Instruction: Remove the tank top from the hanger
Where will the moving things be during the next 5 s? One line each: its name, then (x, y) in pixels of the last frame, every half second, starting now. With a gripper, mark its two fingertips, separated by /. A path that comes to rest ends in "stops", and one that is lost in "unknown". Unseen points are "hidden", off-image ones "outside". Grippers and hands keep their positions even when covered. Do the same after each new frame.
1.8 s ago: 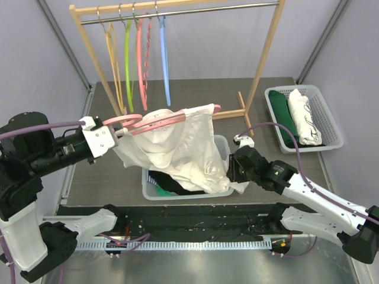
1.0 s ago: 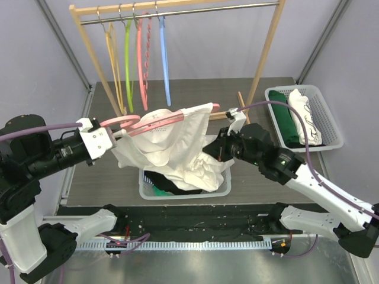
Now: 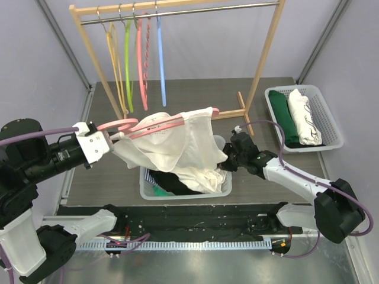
white tank top: (176, 149) (181, 151) (184, 156) (184, 156) (185, 156) (185, 156) (189, 155) (192, 156) (191, 161) (189, 164) (189, 164)
pink plastic hanger with thick hook: (146, 127) (148, 129) (152, 133) (151, 134) (151, 135) (151, 135) (151, 134) (157, 134) (167, 134) (176, 135) (181, 138)
grey laundry basket of loose clothes: (185, 167) (194, 168) (197, 169) stops
robot's left gripper: (120, 133)/(122, 136) (122, 135)/(123, 138) (128, 140)/(129, 143) (134, 139)/(135, 141) (136, 137)/(137, 140) (136, 137)/(137, 140) (136, 138)/(136, 140) (136, 136)/(137, 139) (146, 134)/(147, 137) (163, 139)/(164, 142) (167, 139)/(167, 142)
robot's right gripper: (214, 166)/(214, 166) (228, 165)/(232, 165) (215, 154)/(232, 149) (223, 148)/(236, 137) (209, 139)/(217, 129) (212, 130)/(213, 130) (236, 119)/(236, 119) (242, 124)/(242, 124) (246, 144)/(265, 129) (233, 140)/(246, 116) (212, 144)/(218, 124)

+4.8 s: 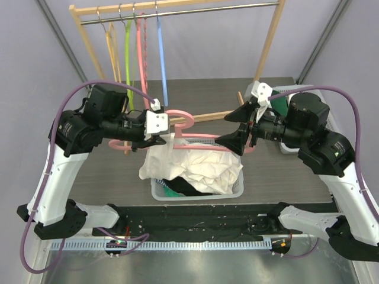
pink plastic hanger with thick hook: (181, 138) (181, 138) (189, 140) (191, 141) (189, 142) (190, 142) (191, 140) (193, 137) (190, 136) (186, 138) (194, 142)
robot's left gripper: (166, 140)/(166, 143) (166, 137)/(166, 140) (164, 123)/(167, 143) (152, 133)/(161, 153) (153, 133)/(161, 150) (137, 130)/(151, 154) (116, 119)/(137, 141) (123, 120)/(143, 143) (157, 138)/(167, 157) (161, 140)/(166, 149) (158, 135)/(158, 135)
robot's right gripper: (216, 139)/(224, 118) (208, 145)/(211, 138) (216, 147)/(217, 145) (217, 148)/(217, 146) (214, 148)/(214, 147) (217, 146)/(217, 144) (219, 145)/(219, 144) (222, 146)/(223, 145) (215, 148)/(216, 147) (212, 150)/(212, 149) (218, 156)/(219, 155)

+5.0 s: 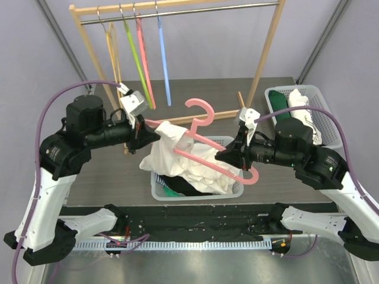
white tank top: (188, 160) (187, 156) (191, 160) (193, 164) (195, 169) (198, 173) (196, 168) (194, 166) stops
pink plastic hanger with thick hook: (192, 142) (252, 148) (272, 134) (249, 110) (256, 98) (244, 95) (239, 78) (226, 58) (225, 42) (222, 40) (222, 39)
robot's left gripper: (160, 136)/(160, 136) (142, 121)/(142, 121) (162, 121)/(162, 121) (180, 147)/(180, 147) (176, 164)/(176, 164) (174, 178)/(174, 178) (172, 153)/(183, 173) (168, 135)/(178, 161) (154, 124)/(166, 153) (152, 122)/(164, 150) (144, 115)/(161, 141)
robot's right gripper: (216, 155)/(217, 154) (272, 169)/(273, 168) (286, 159)/(287, 158) (256, 127)/(257, 127) (260, 115)/(262, 115) (250, 112)/(251, 112) (246, 91)/(247, 91) (230, 72)/(232, 72) (230, 55)/(232, 55) (226, 55)/(227, 55) (217, 67)/(231, 66)

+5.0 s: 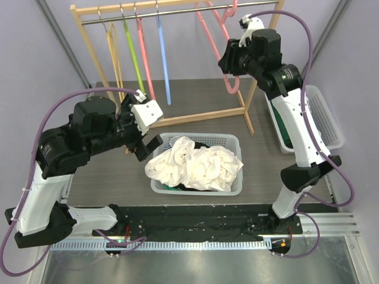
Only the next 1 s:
pink plastic hanger with thick hook: (221, 38) (235, 46) (230, 43)
robot's left gripper: (145, 116)/(161, 142) (140, 118)/(158, 140) (117, 136)/(138, 153)
robot's right gripper: (219, 63)/(229, 63) (229, 96)/(251, 94) (241, 117)/(264, 116)

